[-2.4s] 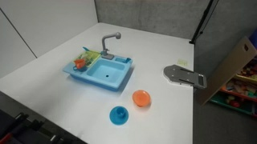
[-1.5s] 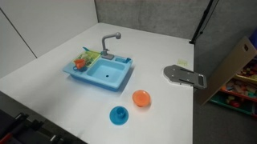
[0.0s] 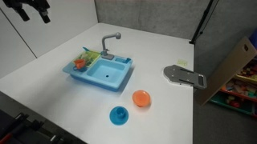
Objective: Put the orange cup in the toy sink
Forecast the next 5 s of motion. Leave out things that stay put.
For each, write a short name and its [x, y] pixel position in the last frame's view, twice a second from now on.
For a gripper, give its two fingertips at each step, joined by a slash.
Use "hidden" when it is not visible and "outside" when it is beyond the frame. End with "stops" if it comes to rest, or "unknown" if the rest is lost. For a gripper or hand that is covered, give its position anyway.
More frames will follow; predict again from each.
gripper: [47, 23]/[28, 21] [59, 35]/[44, 33] [61, 39]/[47, 37] [64, 46]/[50, 44] [70, 50]/[57, 47] [75, 52]/[63, 50] [81, 57]/[69, 55] [84, 61]/[73, 59] [85, 63]/[74, 60] [85, 63]/[74, 61] [84, 64]/[77, 62]

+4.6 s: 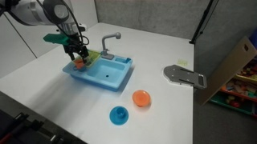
orange toy cup: [80, 64] [79, 63] [79, 59] [76, 51] [84, 53] [92, 56] [98, 59] [99, 61] [100, 63] [105, 68] [108, 72]
gripper: [85, 63]/[74, 61] [84, 63]/[77, 62] [84, 59]/[77, 57] [81, 51]/[74, 49] [90, 51]/[82, 49] [100, 56]/[93, 53] [103, 59]/[97, 55] [102, 59]/[96, 55] [105, 64]/[99, 60] [109, 68]/[104, 65] [112, 73]/[106, 69]

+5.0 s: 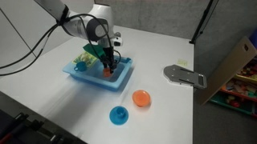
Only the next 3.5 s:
gripper: [112, 73]/[106, 69] [111, 75]/[106, 71] [112, 75]/[105, 68] [113, 69]/[105, 63] [110, 62]/[100, 56] [102, 57]/[90, 53] [91, 45]/[77, 42] [72, 22]/[56, 22]

